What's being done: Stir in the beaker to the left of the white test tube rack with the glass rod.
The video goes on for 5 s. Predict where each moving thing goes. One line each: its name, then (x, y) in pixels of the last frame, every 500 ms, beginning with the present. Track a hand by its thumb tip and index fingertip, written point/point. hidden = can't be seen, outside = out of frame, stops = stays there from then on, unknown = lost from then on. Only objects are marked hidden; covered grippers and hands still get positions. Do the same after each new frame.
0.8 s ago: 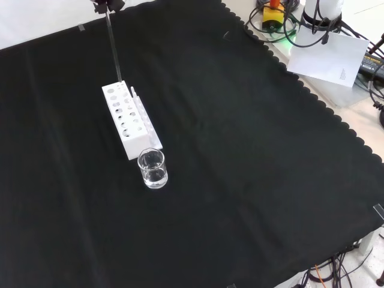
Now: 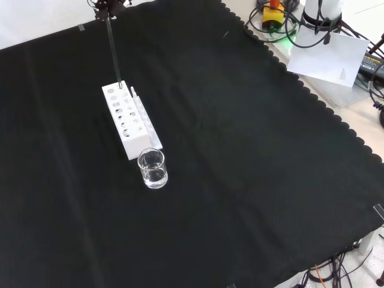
glass rod: (113, 47) (121, 67) (130, 88) (139, 106) (141, 118) (145, 132) (149, 141) (151, 147) (147, 148) (142, 146) (151, 143)
five-fingered robot hand: (113, 11)/(104, 15) (121, 32)/(112, 36) (130, 53)/(121, 57) (139, 73)/(130, 76) (142, 85)/(133, 90) (145, 100)/(136, 105) (149, 111)/(141, 116) (153, 119)/(144, 124) (148, 120)/(139, 125) (143, 116)/(134, 122) (153, 114)/(144, 119)

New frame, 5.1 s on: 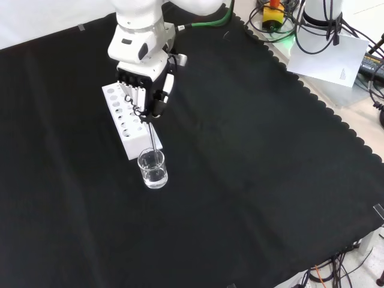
glass rod: (153, 142) (152, 148) (143, 150) (145, 144) (152, 148) (146, 151) (144, 146) (150, 146) (155, 148) (148, 150) (146, 146)
five-fingered robot hand: (155, 113)/(146, 119) (155, 120)/(146, 125) (145, 122)/(137, 128) (148, 114)/(139, 120) (155, 120)/(146, 125) (148, 123)/(140, 128) (146, 117)/(138, 123) (152, 117)/(144, 122) (158, 119)/(149, 124) (151, 121)/(143, 127) (150, 116)/(142, 122)

